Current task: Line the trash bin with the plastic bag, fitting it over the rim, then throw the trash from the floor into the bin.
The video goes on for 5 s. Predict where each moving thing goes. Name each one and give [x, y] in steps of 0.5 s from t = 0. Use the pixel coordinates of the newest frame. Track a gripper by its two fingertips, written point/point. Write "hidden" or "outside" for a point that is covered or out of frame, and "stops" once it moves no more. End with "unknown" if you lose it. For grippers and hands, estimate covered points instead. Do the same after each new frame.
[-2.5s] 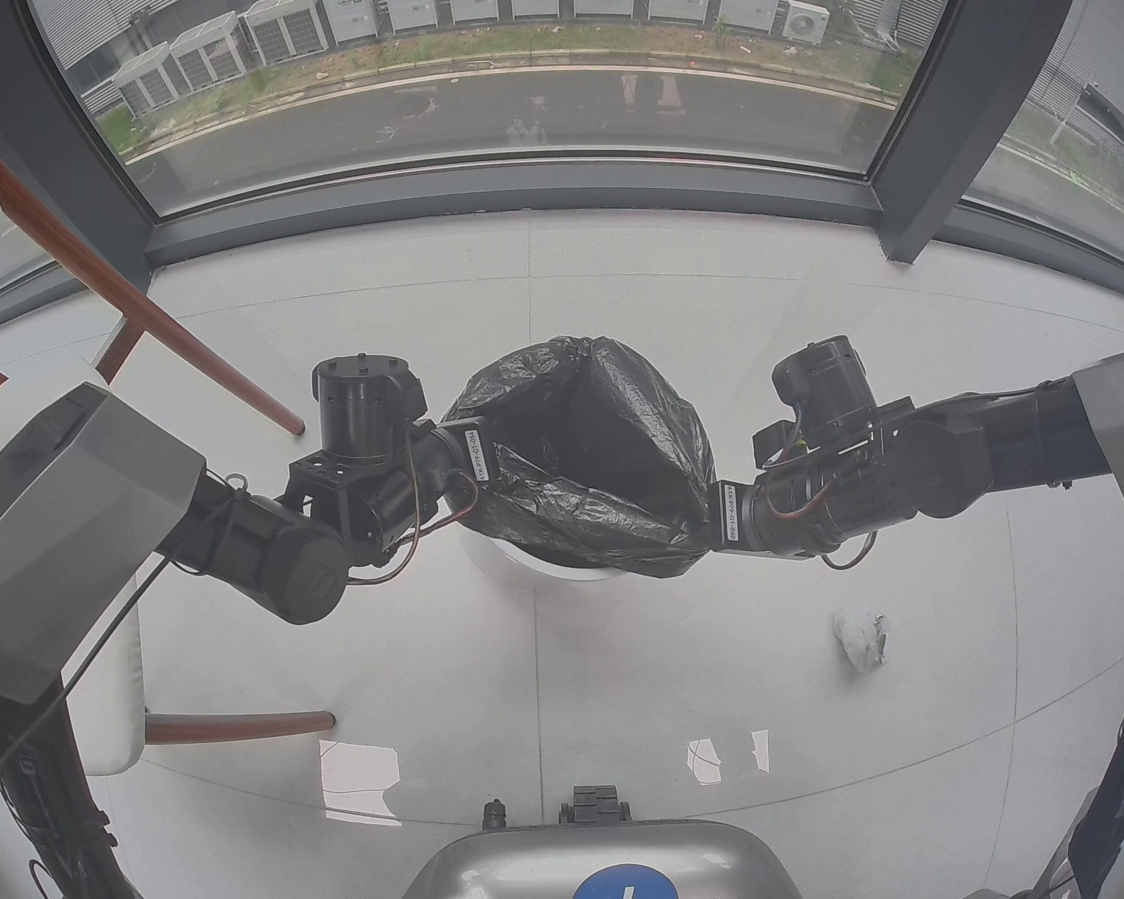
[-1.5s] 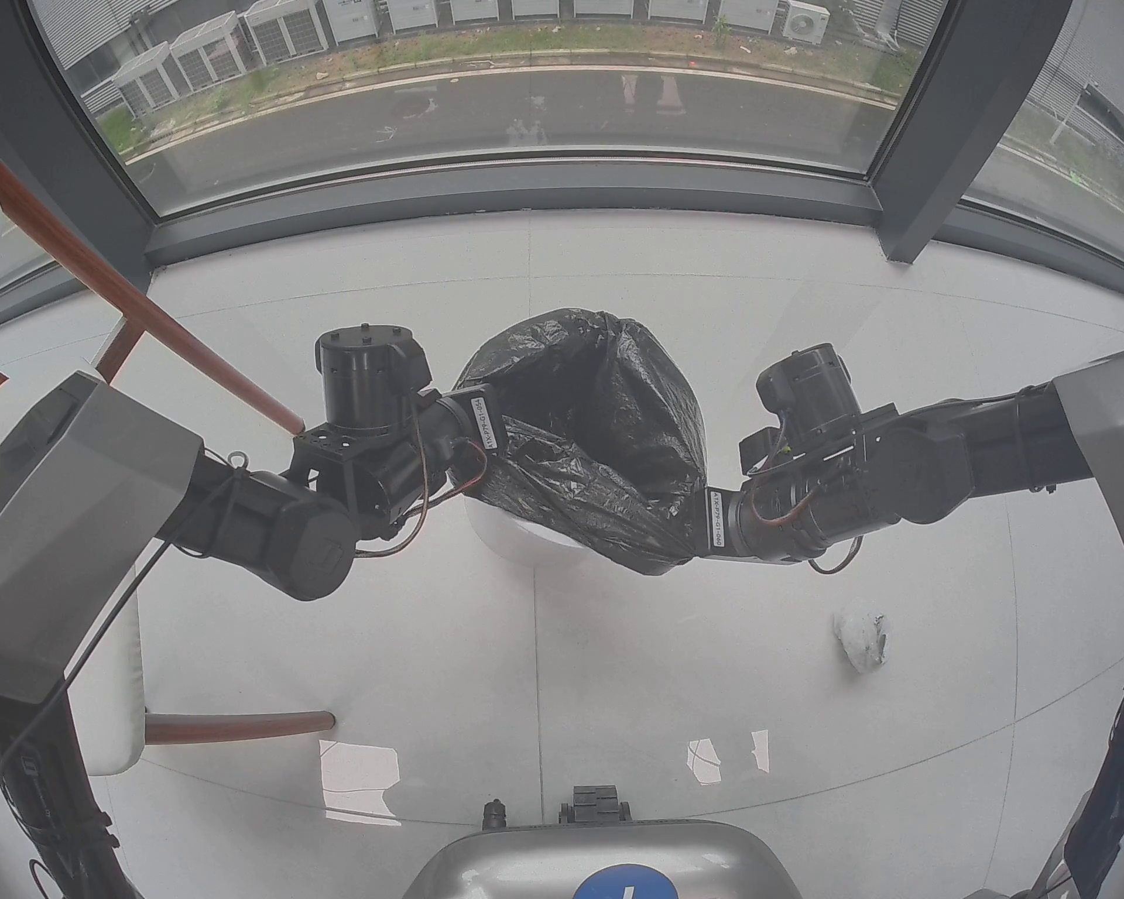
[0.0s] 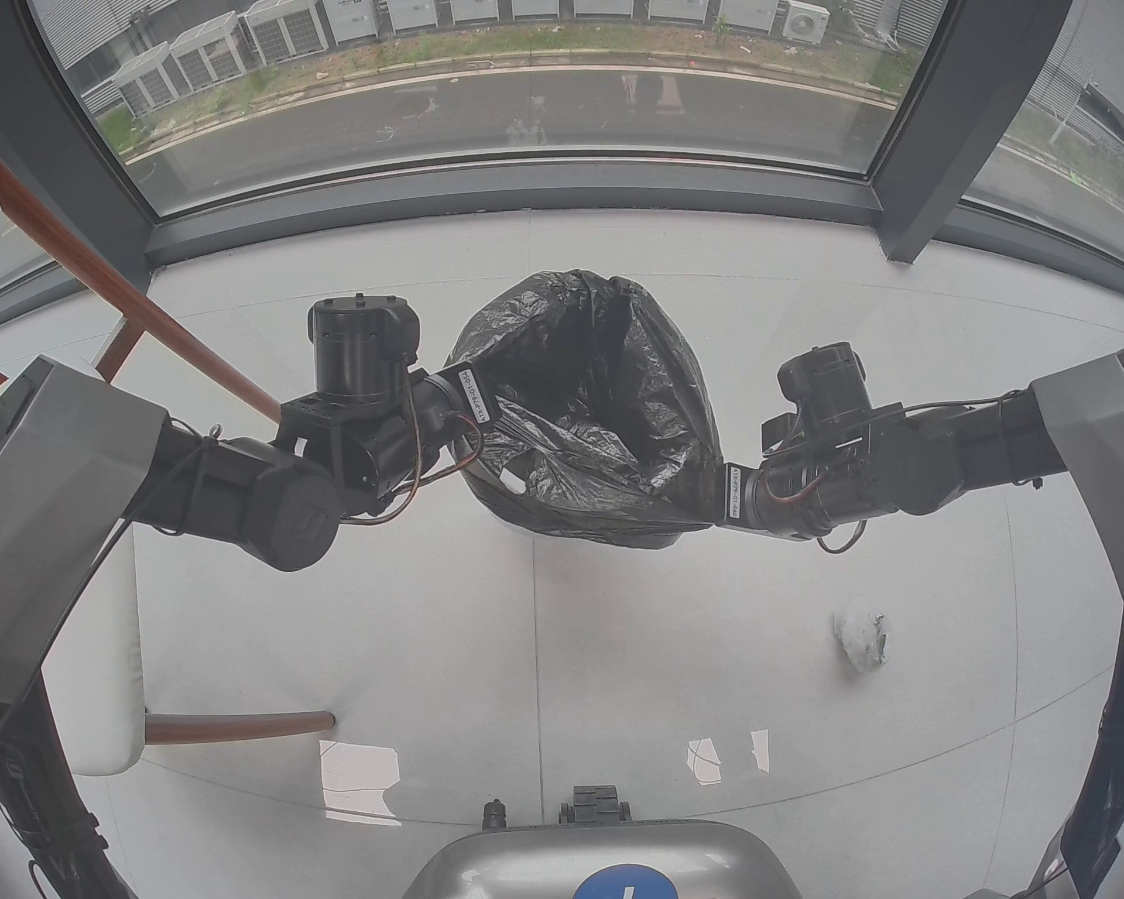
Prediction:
black plastic bag: [587, 411] [584, 407] [581, 404] [570, 464] [561, 508] [568, 493] [573, 493] [555, 483] [537, 472] [582, 483] [667, 488]
white trash bin: [580, 420] [578, 418] [576, 416] [559, 475] [546, 518] [552, 502] [556, 501] [534, 490] [513, 478] [554, 484] [628, 482]
robot's left gripper: [458, 385]/[470, 380] [462, 413]/[474, 409] [460, 448]/[473, 445] [458, 441]/[471, 438] [461, 441]/[473, 438] [463, 420]/[476, 417] [467, 427]/[481, 424] [475, 432]/[486, 429] [479, 431]/[488, 429] [519, 442]/[528, 440] [605, 421]/[608, 420]
robot's right gripper: [704, 519]/[708, 520] [685, 477]/[759, 497] [693, 456]/[767, 478] [676, 564]/[755, 573] [686, 516]/[764, 530] [675, 484]/[748, 501] [695, 450]/[764, 472] [710, 436]/[778, 461] [700, 441]/[770, 464] [711, 471]/[782, 492] [750, 471]/[819, 495]

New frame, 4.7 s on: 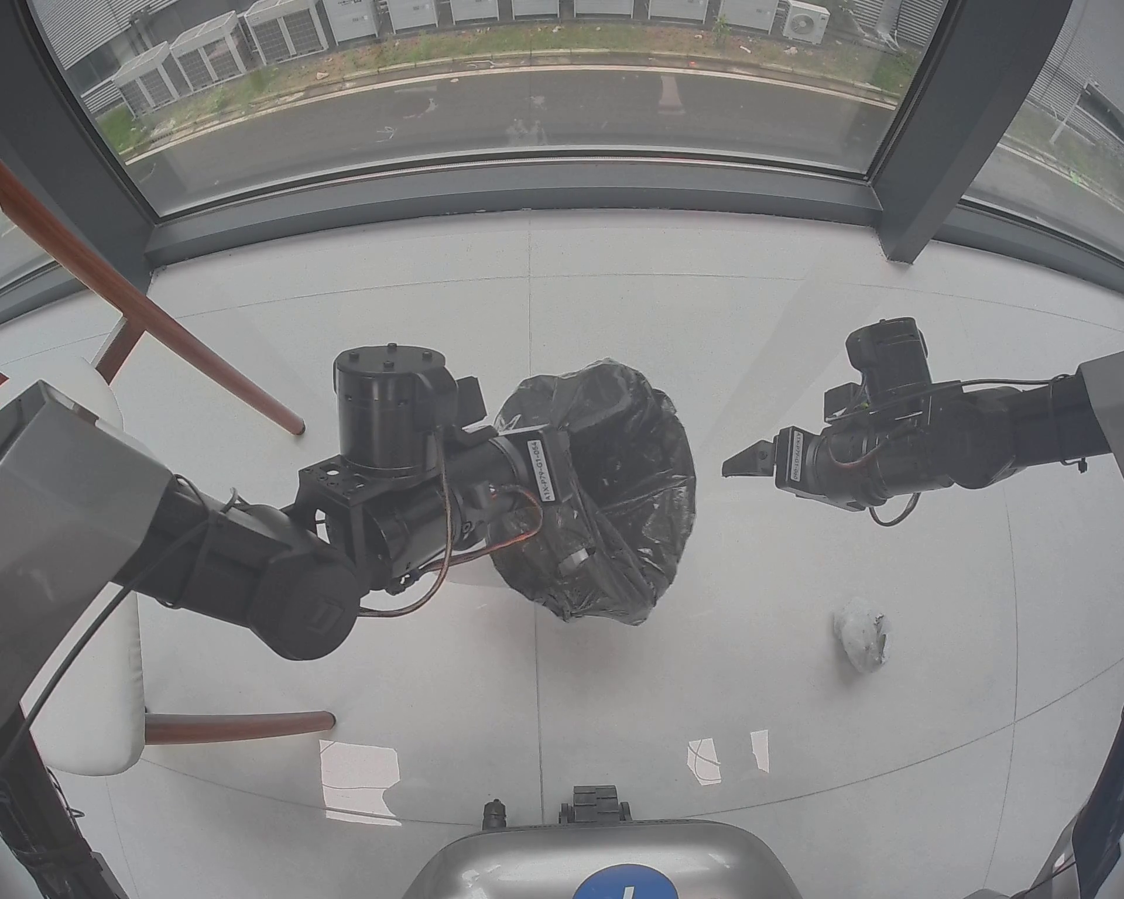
black plastic bag: [592, 490] [717, 486] [706, 502] [676, 483] [647, 439] [536, 374] [571, 346] [553, 367] stops
white trash bin: [562, 490] [673, 478] [667, 486] [652, 472] [633, 436] [541, 377] [571, 351] [555, 370] stops
robot's left gripper: [547, 436]/[557, 435] [618, 430]/[621, 429] [542, 465]/[545, 464] [480, 454]/[483, 454] [461, 450]/[464, 449] [460, 454]/[463, 453] [459, 467]/[462, 466] [446, 496]/[449, 496] [434, 535]/[437, 535] [439, 545]/[442, 545] [452, 524]/[455, 524]
robot's right gripper: [726, 472]/[796, 494] [758, 465]/[827, 490] [755, 457]/[822, 482] [696, 428]/[765, 452] [631, 390]/[696, 422] [626, 417]/[692, 450] [701, 479]/[770, 494] [841, 584]/[904, 582] [889, 621]/[948, 616] [889, 641]/[947, 635] [870, 672]/[928, 662]

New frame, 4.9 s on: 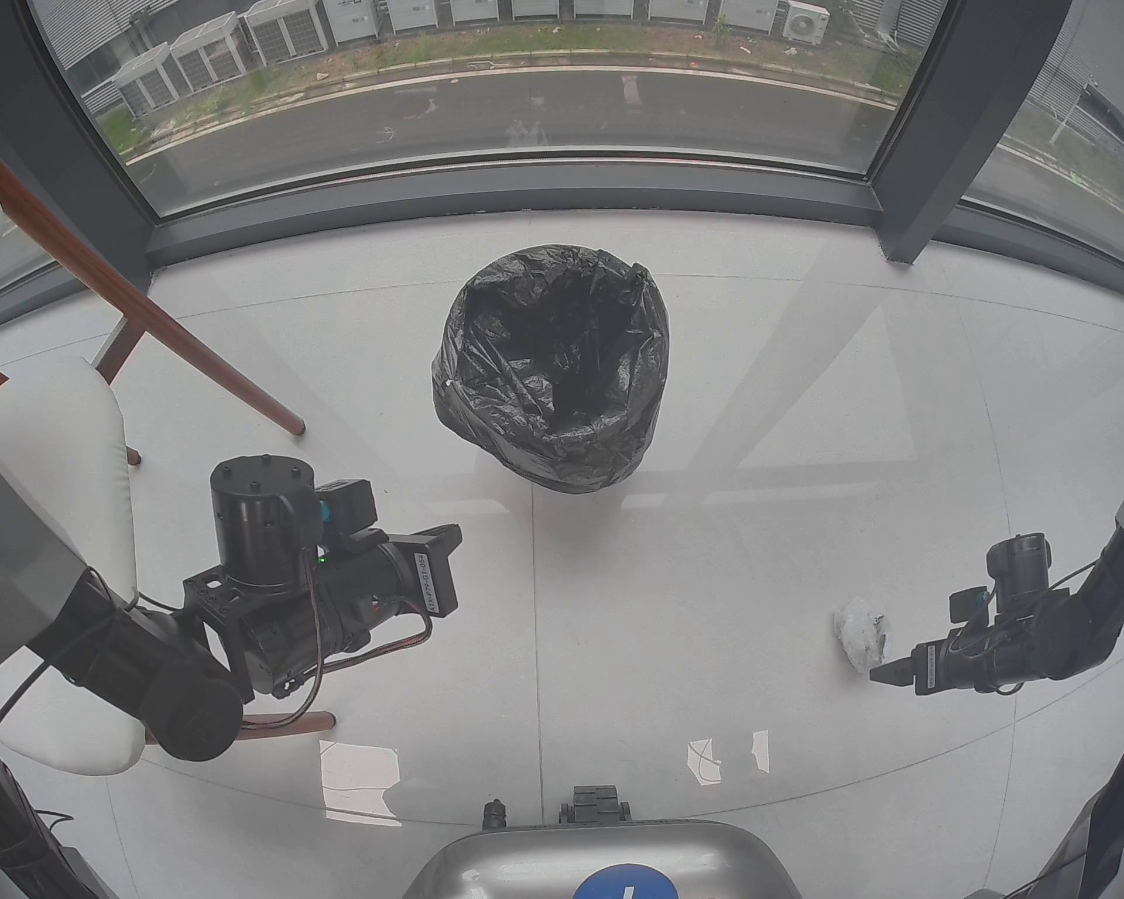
crumpled white plastic trash: [861, 637] [861, 637] [861, 637] [861, 637] [857, 639] [864, 623] [806, 516] [747, 409] [688, 302] [619, 361] [578, 399]
robot's left gripper: [449, 530]/[452, 530] [463, 521]/[466, 521] [468, 513]/[471, 513] [470, 499]/[473, 499] [469, 491]/[472, 491] [468, 492]/[471, 492] [452, 485]/[455, 485] [376, 476]/[379, 475] [356, 474]/[359, 473] [353, 485]/[356, 485] [352, 486]/[355, 485]
robot's right gripper: [875, 676]/[933, 665] [853, 681]/[910, 670] [854, 674]/[909, 664] [860, 639]/[913, 631] [881, 645]/[886, 644] [886, 628]/[891, 627] [885, 517]/[890, 518] [805, 359]/[810, 361] [725, 307]/[730, 310] [646, 295]/[652, 298] [617, 296]/[665, 333]

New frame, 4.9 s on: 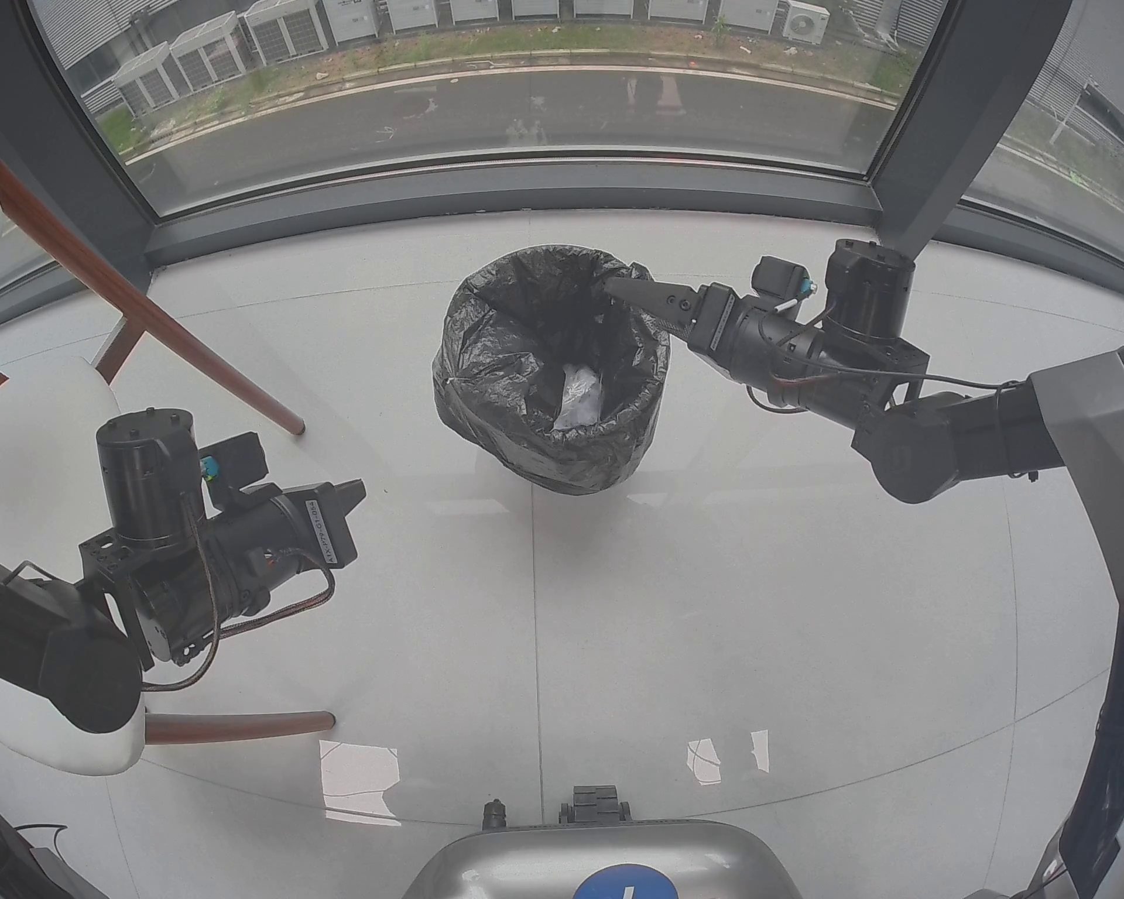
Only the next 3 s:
robot's left gripper: [353, 487]/[356, 486] [324, 485]/[327, 484] [184, 555]/[187, 555] [99, 696]/[102, 696] [75, 765]/[78, 766] [72, 769]/[74, 770] [90, 777]/[93, 779]
robot's right gripper: [610, 287]/[658, 324] [708, 387]/[759, 408] [922, 580]/[962, 560] [1000, 760]/[1047, 701] [1053, 753]/[1113, 712] stops

